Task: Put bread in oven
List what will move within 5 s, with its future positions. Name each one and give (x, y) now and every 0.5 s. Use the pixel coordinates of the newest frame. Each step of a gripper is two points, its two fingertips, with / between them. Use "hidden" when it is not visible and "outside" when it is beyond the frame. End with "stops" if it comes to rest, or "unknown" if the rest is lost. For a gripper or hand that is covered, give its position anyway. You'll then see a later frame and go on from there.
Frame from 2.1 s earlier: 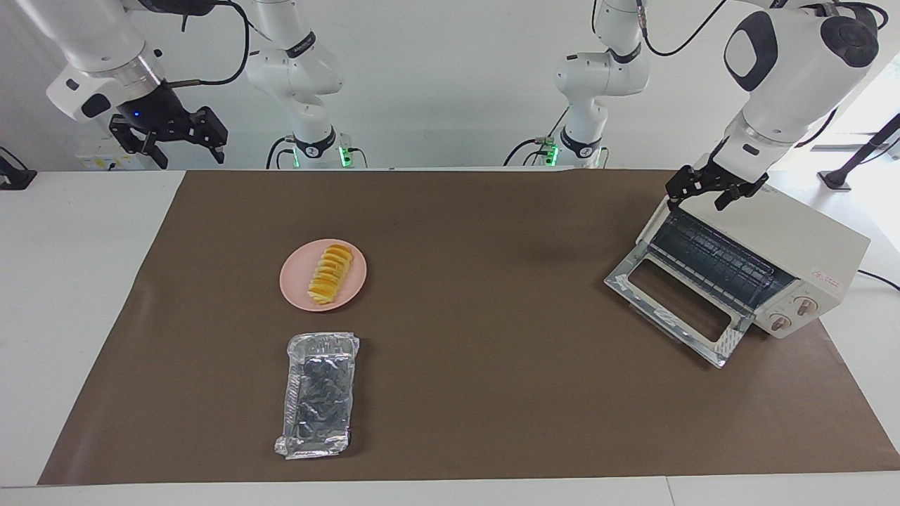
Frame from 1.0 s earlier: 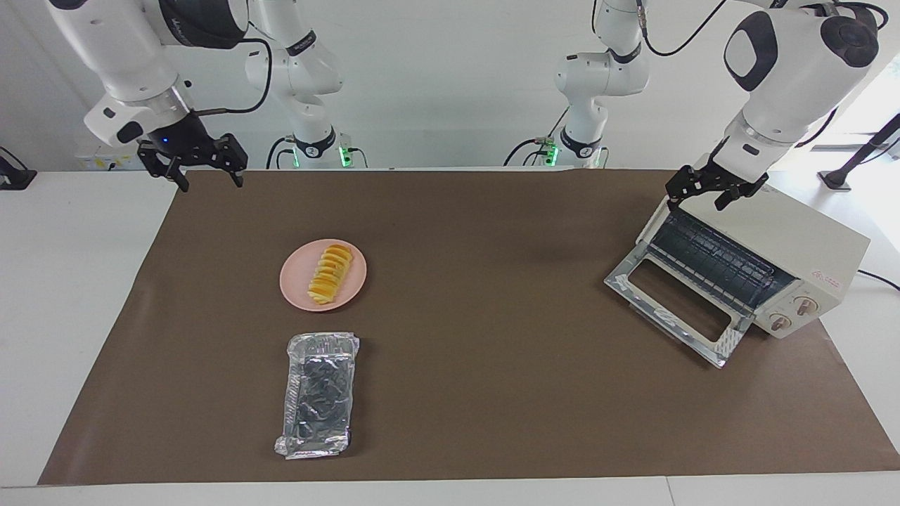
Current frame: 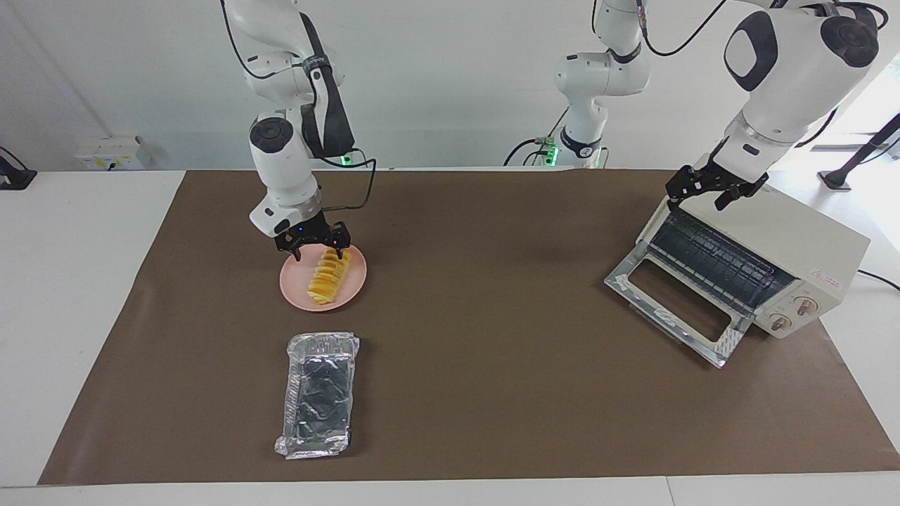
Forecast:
yellow ridged bread: (329, 273) (329, 273) (329, 273) (330, 274) (329, 276) (313, 285) (307, 320) (315, 368) (320, 390) (325, 390) (319, 382)
robot's right gripper: (301, 259)/(339, 257) (312, 266)/(349, 263) (315, 271)/(351, 268) (328, 275)/(341, 274) (331, 274)/(336, 274) (312, 280)/(317, 279) (308, 313)/(313, 312) (312, 360)/(318, 359) (316, 383)/(322, 382) (325, 384)/(333, 381) (296, 376)/(333, 364)

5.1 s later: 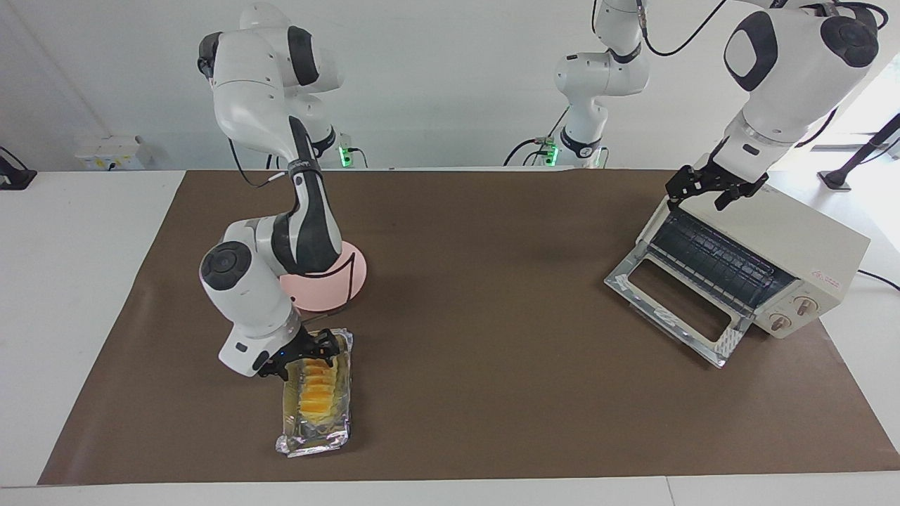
yellow ridged bread: (318, 381) (321, 379) (321, 379) (321, 378) (323, 368) (351, 343) (413, 315) (467, 294) (478, 290) stops
foil tray: (318, 391) (318, 391) (318, 391) (320, 390) (325, 379) (355, 354) (417, 327) (473, 304) (482, 296) stops
robot's right gripper: (286, 377)/(327, 365) (266, 384)/(307, 373) (262, 394)/(297, 384) (286, 391)/(297, 388) (294, 384)/(295, 384) (314, 355)/(314, 355) (393, 323)/(394, 322) (444, 303)/(445, 303) (455, 296)/(455, 295) (460, 292)/(461, 292) (448, 295)/(466, 293)

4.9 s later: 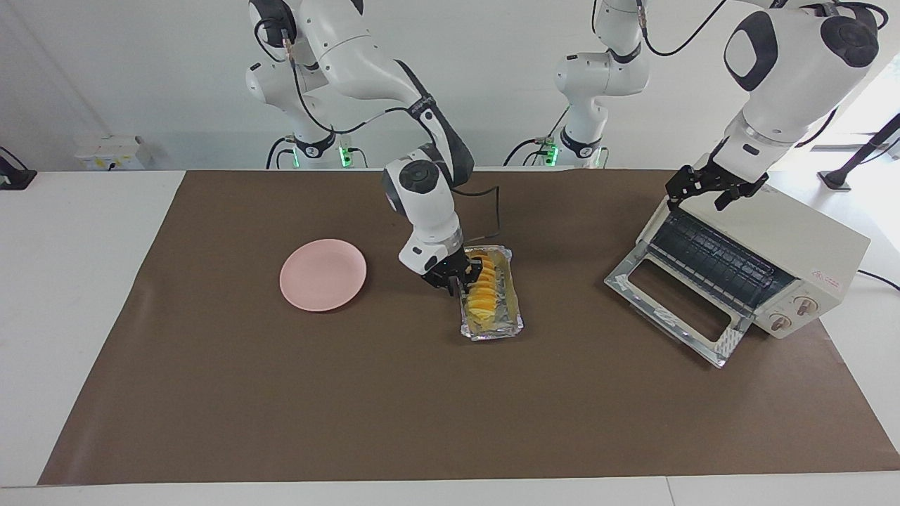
robot's right gripper: (453, 294)/(465, 292) (405, 292)/(444, 291) (347, 285)/(389, 282) (258, 275)/(304, 267) (227, 233)/(275, 223) (192, 190)/(242, 182) (192, 182)/(242, 179) (183, 170)/(235, 169) (189, 170)/(240, 170) stops

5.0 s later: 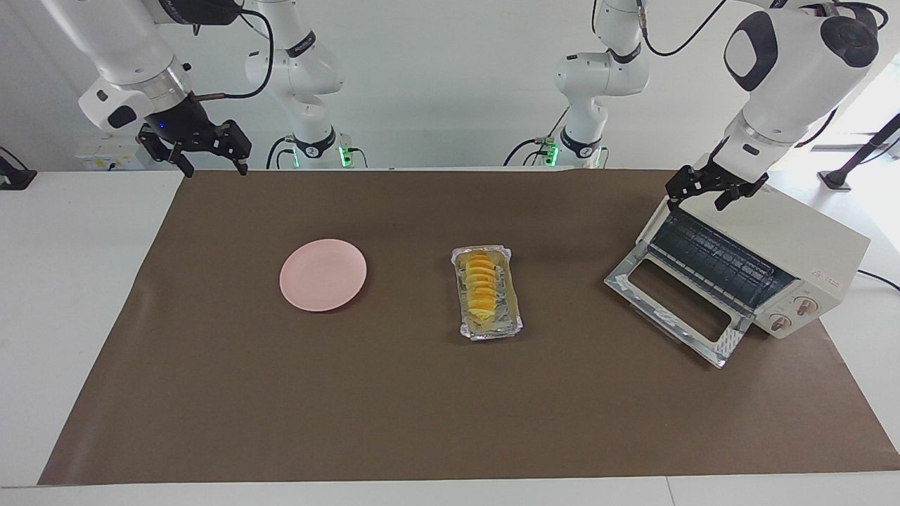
robot's left gripper: (674, 207)/(719, 206) (674, 207)/(719, 206) (674, 207)/(719, 206) (674, 207)/(719, 206) (664, 208)/(709, 208) (557, 226)/(602, 226) (450, 256)/(491, 255) (433, 278)/(472, 275) (437, 287)/(472, 283) (443, 294)/(466, 291) (456, 294)/(457, 293)

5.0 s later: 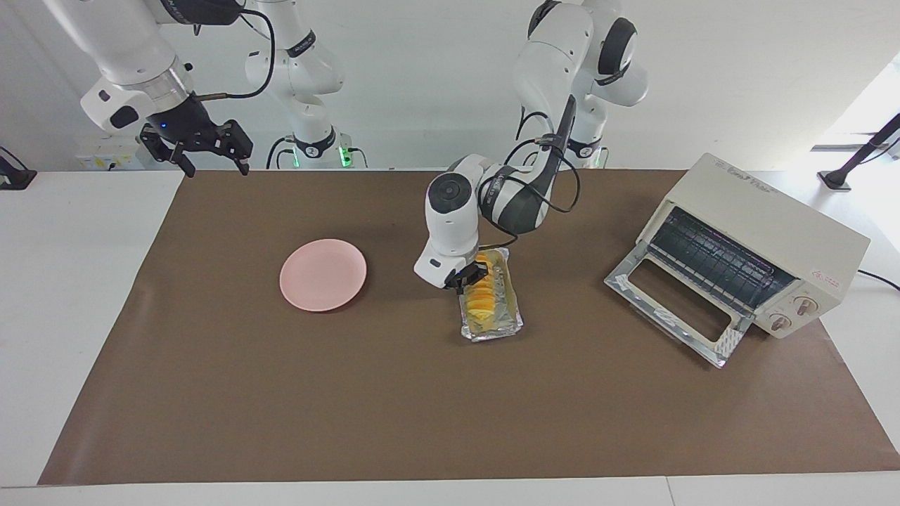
yellow ridged bread: (481, 288) (542, 295) (618, 298) (663, 292) (685, 280) (700, 271) (703, 263) stops
foil tray: (487, 294) (552, 297) (635, 301) (681, 295) (700, 283) (714, 275) (717, 267) stops
robot's left gripper: (458, 294)/(459, 294) (523, 301)/(523, 301) (617, 315)/(617, 314) (660, 307)/(660, 307) (683, 297)/(684, 297) (698, 288)/(698, 288) (701, 278)/(702, 278) (706, 277)/(709, 274) (701, 292)/(724, 264) (706, 295)/(735, 266) (725, 243)/(764, 229)

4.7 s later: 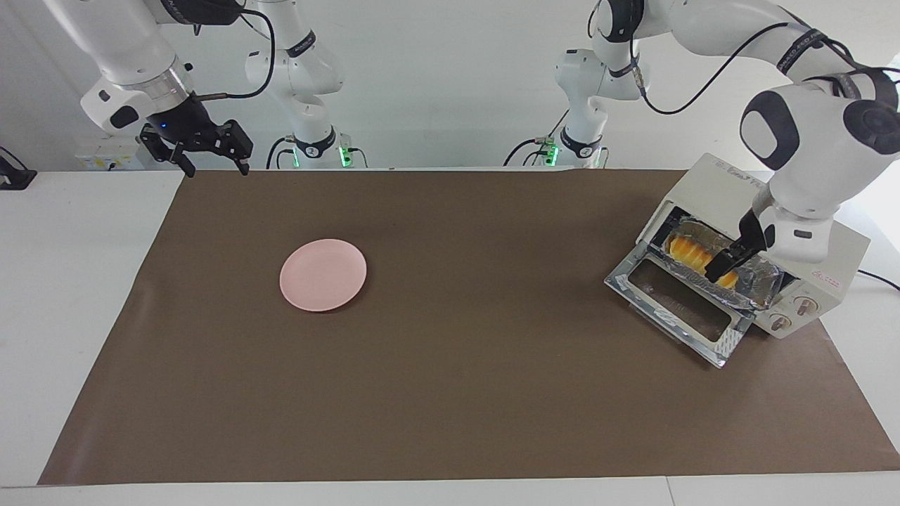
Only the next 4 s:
robot's left gripper: (714, 277)/(749, 255) (729, 220)/(768, 209) (726, 219)/(766, 208) (712, 220)/(753, 213) (686, 216)/(728, 211) stops

